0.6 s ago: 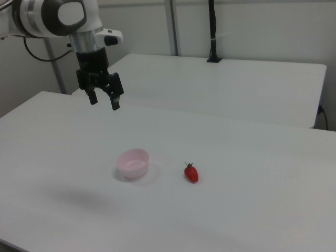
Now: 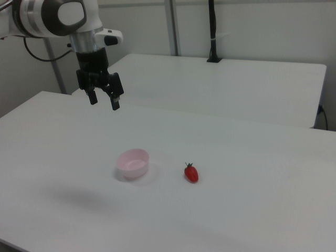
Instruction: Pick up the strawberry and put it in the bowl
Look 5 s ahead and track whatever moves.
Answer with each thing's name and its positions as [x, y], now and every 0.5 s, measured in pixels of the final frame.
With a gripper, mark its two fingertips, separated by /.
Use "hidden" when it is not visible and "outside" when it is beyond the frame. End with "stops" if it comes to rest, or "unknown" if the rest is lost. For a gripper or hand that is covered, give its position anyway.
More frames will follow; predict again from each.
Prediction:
red strawberry: [191, 173] [191, 173] [191, 173] [191, 173] [191, 173] [191, 173] [191, 173] [187, 170] [169, 157] [151, 144] [138, 155]
gripper: [117, 109]/[96, 104] [117, 109]/[96, 104] [117, 109]/[96, 104] [117, 109]/[97, 104] [126, 112]/[105, 108] [176, 123]/[151, 121] [202, 155]/[175, 157] [202, 170]/[182, 172] [196, 168]/[183, 170] [161, 146]/[149, 145] [139, 155]/[126, 154]

